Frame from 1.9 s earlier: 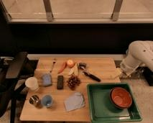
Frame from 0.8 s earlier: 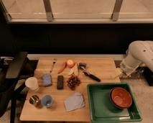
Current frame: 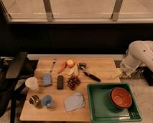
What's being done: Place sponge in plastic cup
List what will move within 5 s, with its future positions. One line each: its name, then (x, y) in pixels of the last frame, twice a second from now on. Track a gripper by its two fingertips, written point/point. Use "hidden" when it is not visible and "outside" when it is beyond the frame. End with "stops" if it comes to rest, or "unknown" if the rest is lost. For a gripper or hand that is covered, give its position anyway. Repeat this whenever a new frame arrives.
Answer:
robot's right gripper: (112, 80)/(125, 76) (111, 79)/(125, 75) (100, 78)/(113, 73) (86, 78)/(98, 71) (77, 79)/(89, 71) (77, 79)/(89, 71) (67, 77)/(79, 69) (56, 76)/(67, 68) (51, 78)/(62, 69) (50, 79)/(61, 69) (45, 80)/(56, 71)

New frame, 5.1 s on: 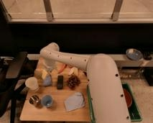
blue sponge: (47, 80) (47, 80) (47, 80) (48, 79) (50, 78) (52, 79) (54, 82) (55, 85) (52, 91) (48, 96) (47, 99)
robot's right gripper: (44, 80)/(55, 71) (41, 82)/(52, 74) (41, 84)/(52, 76) (45, 81)/(49, 78) (48, 76)/(49, 76) (53, 73)/(54, 73) (56, 75)/(57, 74) (54, 82)/(55, 81) (50, 87)/(51, 87) (47, 93)/(48, 92) (43, 99)/(48, 92)

